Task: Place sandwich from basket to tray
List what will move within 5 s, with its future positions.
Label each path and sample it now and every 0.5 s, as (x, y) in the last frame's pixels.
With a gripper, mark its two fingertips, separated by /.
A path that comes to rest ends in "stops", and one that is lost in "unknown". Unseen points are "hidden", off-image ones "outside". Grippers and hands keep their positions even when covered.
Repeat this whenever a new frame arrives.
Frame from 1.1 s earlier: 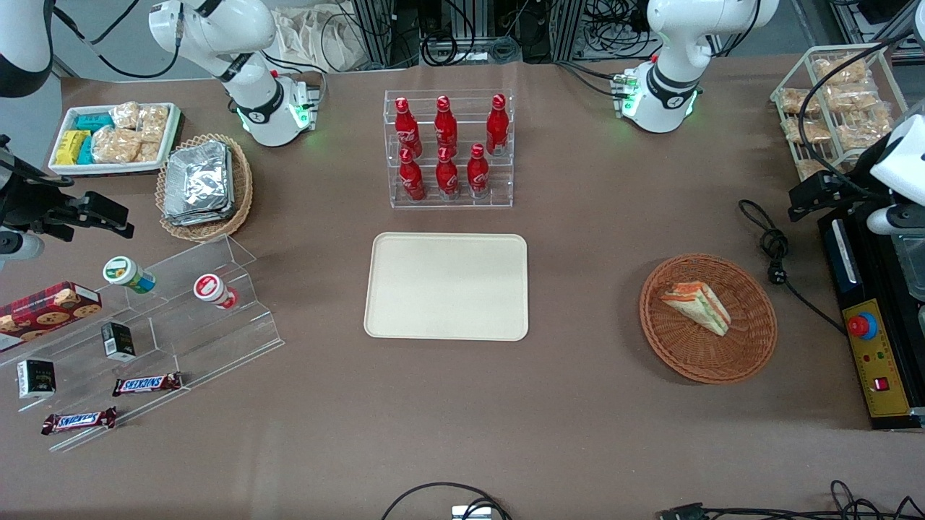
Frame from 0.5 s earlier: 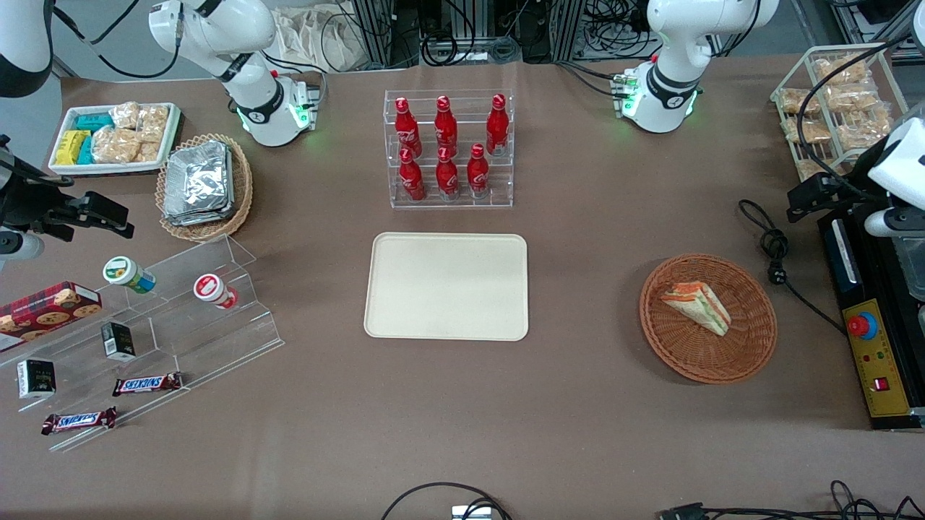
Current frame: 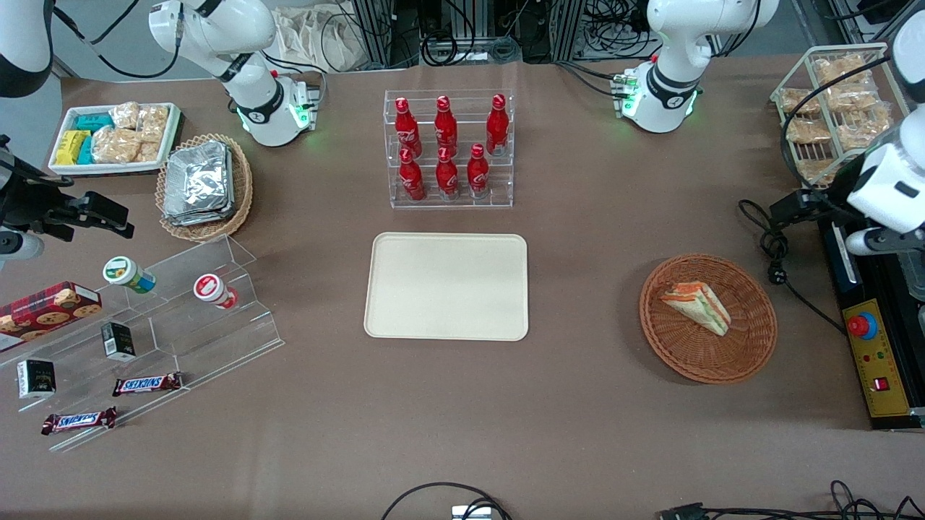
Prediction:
wrapped triangular sandwich: (698, 305) (698, 305) (698, 305) (698, 305) (698, 305) (698, 305) (698, 304) (697, 301) (712, 296) (723, 289) (666, 276)
gripper: (776, 226)/(833, 220) (739, 271)/(787, 253) (709, 300)/(748, 272) (692, 305)/(724, 277) (691, 306)/(718, 277) (690, 309)/(715, 281) (691, 310)/(712, 285) (694, 300)/(703, 291) (716, 289)/(723, 285) (736, 282)/(745, 281) (676, 255)/(685, 257)

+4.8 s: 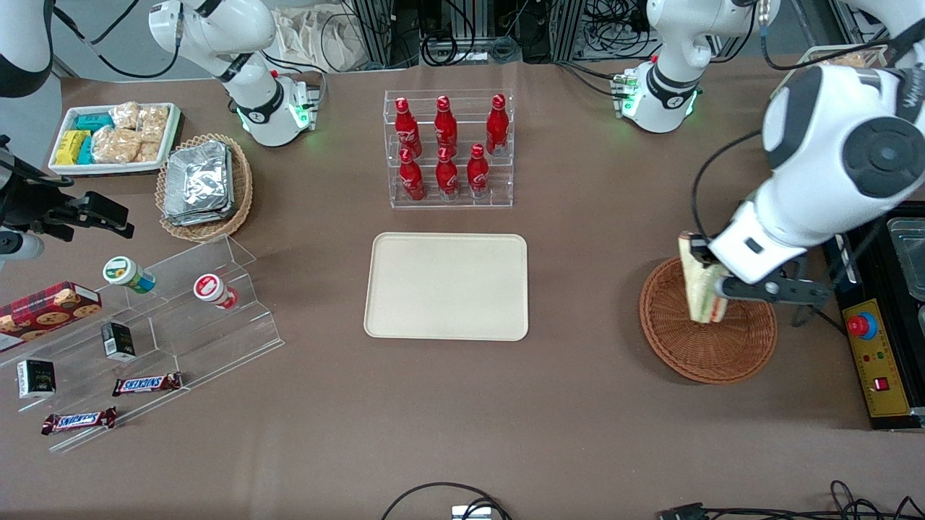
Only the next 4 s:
wrapped triangular sandwich: (701, 280) (604, 269) (560, 279) (517, 290) (502, 286) stops
gripper: (710, 264)/(720, 265) (605, 237)/(614, 238) (529, 247)/(537, 247) (509, 273)/(516, 273) (495, 273)/(502, 273) (493, 276)/(501, 276) (485, 284)/(516, 282) (475, 285)/(516, 283) (577, 304)/(627, 306)

